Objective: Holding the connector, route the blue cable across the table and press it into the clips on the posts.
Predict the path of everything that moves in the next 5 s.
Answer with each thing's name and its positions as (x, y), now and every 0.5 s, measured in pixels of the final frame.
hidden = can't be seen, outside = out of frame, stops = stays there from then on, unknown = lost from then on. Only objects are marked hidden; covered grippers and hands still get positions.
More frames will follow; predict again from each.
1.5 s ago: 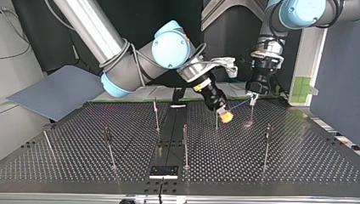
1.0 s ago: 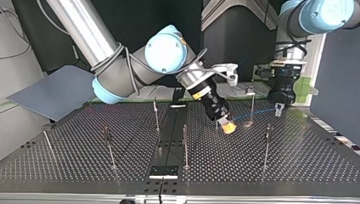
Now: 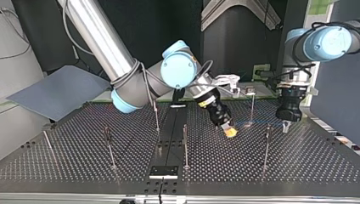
blue cable: (264, 112) (263, 112) (261, 113) (262, 113) (262, 111) (260, 112) (258, 115) (257, 117) (257, 117) (254, 115) (249, 115)
small black connector: (231, 126) (227, 128) (223, 130) (225, 128) (226, 126) (221, 128) (216, 132) (210, 136) (211, 135) (209, 136) (208, 137)
robot's left gripper: (287, 132) (288, 135) (286, 138) (290, 138) (283, 128) (287, 138) (288, 150) (291, 150) (297, 145) (285, 127) (273, 105)
robot's right gripper: (231, 128) (226, 131) (221, 133) (224, 131) (226, 128) (222, 130) (214, 135) (209, 138) (211, 137) (207, 139) (206, 140)

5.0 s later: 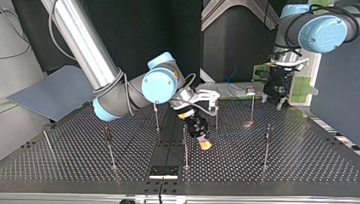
blue cable: (249, 115) (249, 115) (249, 115) (249, 115) (248, 116) (247, 116) (248, 116) (248, 112) (247, 106) (247, 99) (248, 95)
small black connector: (208, 137) (207, 137) (206, 137) (205, 138) (204, 138) (204, 138) (205, 137) (205, 125) (201, 112) (197, 100) (197, 95)
robot's left gripper: (273, 105) (268, 111) (261, 123) (251, 132) (251, 146) (249, 144) (255, 142) (255, 126) (241, 111) (236, 94) (235, 82)
robot's right gripper: (206, 140) (206, 140) (205, 140) (204, 140) (203, 141) (203, 141) (204, 140) (204, 128) (201, 114) (196, 101) (196, 95)

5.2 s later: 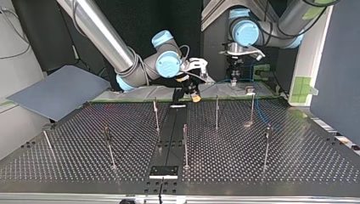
blue cable: (249, 95) (248, 97) (248, 100) (247, 103) (244, 106) (242, 108) (242, 107) (240, 103) (238, 101) stops
small black connector: (197, 94) (196, 95) (195, 95) (192, 99) (186, 103) (179, 107) (179, 107) (178, 107) (176, 107) stops
robot's left gripper: (233, 85) (233, 96) (235, 99) (234, 105) (232, 112) (236, 118) (237, 113) (228, 99) (220, 92) (200, 91) (198, 97)
robot's right gripper: (196, 95) (196, 95) (194, 95) (192, 99) (185, 103) (179, 107) (179, 108) (177, 108) (175, 108) stops

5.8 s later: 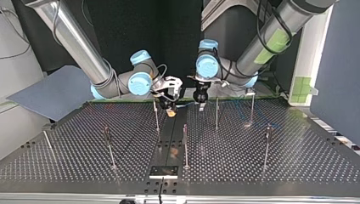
blue cable: (237, 104) (236, 104) (234, 106) (231, 107) (227, 110) (226, 110) (225, 112) (224, 114) (224, 118) (222, 118) (220, 118)
small black connector: (174, 109) (173, 111) (169, 116) (161, 118) (153, 120) (151, 122) (149, 124) (146, 128) (141, 134) (137, 136) (134, 138)
robot's left gripper: (199, 107) (200, 109) (203, 110) (201, 113) (202, 124) (201, 132) (201, 135) (203, 138) (207, 154) (213, 154) (214, 146)
robot's right gripper: (173, 110) (172, 112) (169, 117) (161, 118) (149, 124) (149, 124) (148, 126) (147, 129) (141, 135) (138, 138) (134, 139)

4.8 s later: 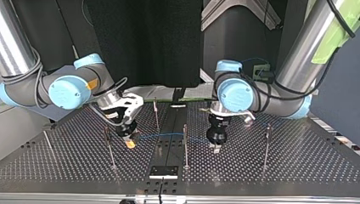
blue cable: (222, 118) (219, 117) (217, 117) stops
small black connector: (135, 138) (133, 139) (132, 139) (128, 140) (127, 141) (127, 141) (127, 141) (127, 141) (127, 141) (127, 141) (129, 138)
robot's left gripper: (214, 149) (205, 135) (197, 122) (174, 125) (155, 121) (159, 131) (161, 138) (162, 145) (165, 149) (161, 150) (162, 140)
robot's right gripper: (135, 139) (133, 140) (131, 140) (128, 142) stops

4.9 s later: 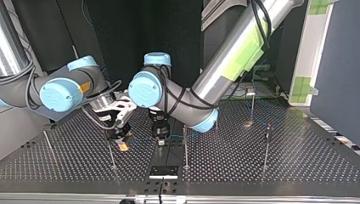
blue cable: (214, 117) (214, 114) (213, 113) (212, 111) (212, 110) (210, 109) (209, 108) (208, 108) (207, 110) (206, 110) (204, 112)
small black connector: (128, 140) (132, 130) (133, 119) (134, 109) (135, 100) (137, 94) (136, 93) (135, 95) (132, 98) (128, 101) (121, 105)
robot's left gripper: (161, 143) (161, 132) (163, 125) (165, 118) (171, 109) (174, 97) (177, 90) (171, 95) (170, 103) (172, 109) (172, 114)
robot's right gripper: (128, 142) (132, 131) (132, 116) (134, 104) (135, 101) (137, 94) (135, 94) (135, 96) (131, 98) (128, 102) (121, 107)

